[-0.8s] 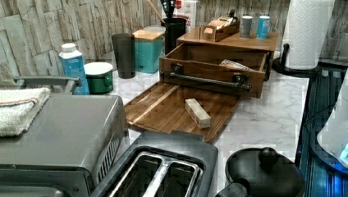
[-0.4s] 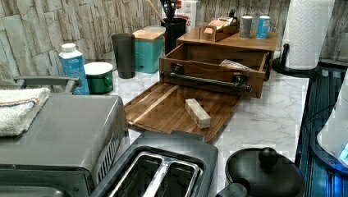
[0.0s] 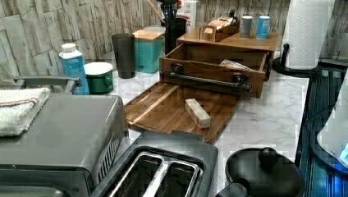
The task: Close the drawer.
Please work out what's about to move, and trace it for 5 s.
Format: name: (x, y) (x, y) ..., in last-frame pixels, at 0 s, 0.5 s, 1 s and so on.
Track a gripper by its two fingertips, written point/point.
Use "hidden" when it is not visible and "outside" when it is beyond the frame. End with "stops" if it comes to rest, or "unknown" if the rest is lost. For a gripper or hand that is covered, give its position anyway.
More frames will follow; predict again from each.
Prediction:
wooden drawer with black handle: (215, 67) (215, 67) (215, 67) (215, 67) (215, 67) (215, 67) (215, 67) (215, 67) (216, 66) (218, 64) (221, 59)
robot gripper: (169, 25)/(172, 25) (172, 41)/(176, 41) (174, 51)/(177, 52) (174, 53)/(176, 54) (178, 73)/(180, 75) (179, 82)/(180, 84) (183, 91)/(184, 93) (188, 95)/(189, 98) (193, 96)/(194, 98) (199, 91)/(199, 93) (207, 81)/(207, 83)

